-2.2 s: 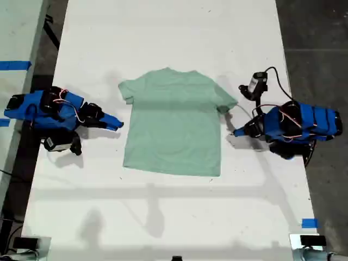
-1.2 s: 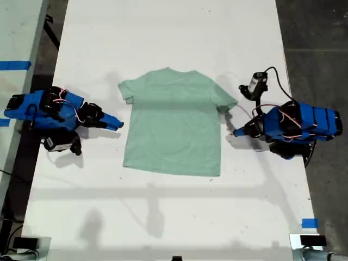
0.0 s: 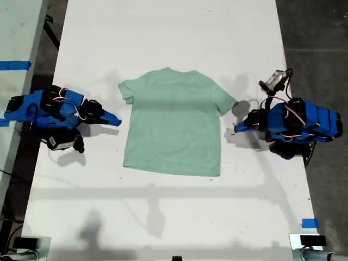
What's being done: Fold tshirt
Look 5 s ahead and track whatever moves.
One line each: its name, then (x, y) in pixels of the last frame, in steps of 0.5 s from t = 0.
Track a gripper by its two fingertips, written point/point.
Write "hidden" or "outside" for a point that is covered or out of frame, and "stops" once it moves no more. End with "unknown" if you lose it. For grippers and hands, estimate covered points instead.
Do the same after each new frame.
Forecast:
robot's left gripper: (117, 122)/(117, 122) (113, 85)/(114, 85) (107, 59)/(107, 59) (105, 59)/(115, 58) (108, 60)/(120, 60) (113, 70)/(125, 70) (114, 70)/(126, 70) (113, 71)/(123, 70) (112, 70)/(121, 69) (114, 72)/(124, 72) (115, 70)/(126, 71)
robot's right gripper: (237, 129)/(237, 129) (244, 105)/(244, 105) (247, 86)/(247, 86) (244, 83)/(232, 84) (246, 90)/(230, 91) (240, 99)/(228, 101) (237, 98)/(232, 99) (239, 95)/(238, 95) (211, 89)/(210, 89) (188, 98)/(177, 101) (207, 88)/(197, 92)

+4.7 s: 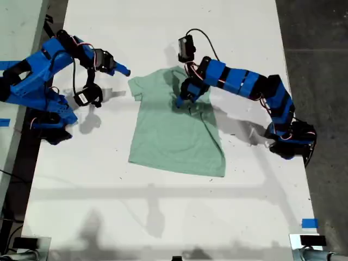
mint green t-shirt: (176, 123) (176, 123) (176, 123) (174, 122) (168, 116) (166, 114) (169, 116) stops
robot's left gripper: (114, 73)/(124, 73) (116, 69)/(129, 69) (125, 80)/(138, 82) (128, 85)/(141, 87) (131, 79)/(131, 79) (132, 75)/(132, 75) (154, 76)/(154, 76) (173, 83)/(185, 86) (153, 83)/(168, 87) (130, 103)/(140, 105) (126, 121)/(138, 123)
robot's right gripper: (191, 98)/(180, 102) (219, 89)/(209, 93) (225, 95)/(217, 98) (228, 98)/(221, 100) (234, 99)/(226, 101) (235, 100)/(227, 102) (233, 99)/(226, 101) (232, 99)/(225, 101) (234, 103)/(227, 105) (233, 109)/(228, 111) (226, 122)/(215, 126)

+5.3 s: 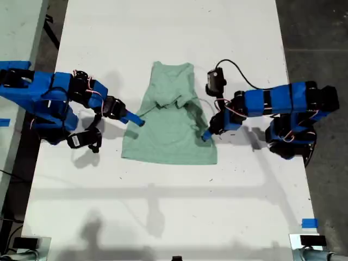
mint green t-shirt: (170, 117) (172, 119) (174, 120) (175, 121) (170, 120) (167, 121) (167, 121) (164, 121) (161, 122) (165, 121) (168, 121)
robot's left gripper: (127, 122)/(138, 124) (127, 123)/(137, 125) (126, 125)/(137, 127) (127, 124)/(137, 126) (127, 124)/(137, 126) (127, 124)/(138, 126) (122, 130)/(133, 132) (123, 138)/(131, 140) (122, 137)/(123, 137) (143, 141)/(144, 141) (157, 145)/(168, 149)
robot's right gripper: (219, 132)/(208, 137) (218, 142)/(210, 145) (220, 145)/(220, 145) (218, 143)/(218, 143) (187, 146)/(187, 146) (194, 145)/(182, 150) (206, 140)/(195, 145) (207, 142)/(197, 147) (210, 144)/(200, 149) (214, 144)/(204, 148) (215, 144)/(205, 148)

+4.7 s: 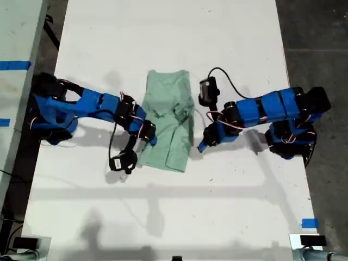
mint green t-shirt: (167, 121) (168, 121) (165, 120) (165, 120) (165, 120) (165, 120) (165, 119) (166, 123) (170, 130) (173, 127) (174, 123)
robot's left gripper: (153, 144)/(154, 144) (151, 139)/(165, 144) (141, 131)/(156, 136) (121, 134)/(134, 138) (125, 146)/(138, 150) (125, 150)/(138, 154) (128, 152)/(136, 157) (137, 160)/(138, 160) (146, 186)/(146, 186) (153, 154)/(154, 154) (162, 111)/(162, 111)
robot's right gripper: (214, 144)/(204, 148) (217, 144)/(207, 148) (218, 144)/(208, 147) (207, 146)/(198, 150) (192, 153)/(178, 160) (185, 159)/(170, 165) (184, 160)/(171, 165) (182, 163)/(181, 163) (198, 182)/(197, 183) (189, 152)/(189, 152) (191, 118)/(190, 118)

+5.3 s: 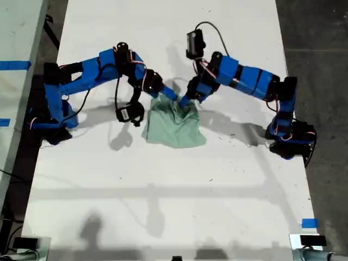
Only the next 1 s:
robot's left gripper: (159, 94)/(172, 96) (129, 61)/(144, 59) (127, 106)/(127, 106)
robot's right gripper: (199, 99)/(185, 103) (242, 77)/(231, 77) (247, 115)/(247, 115)

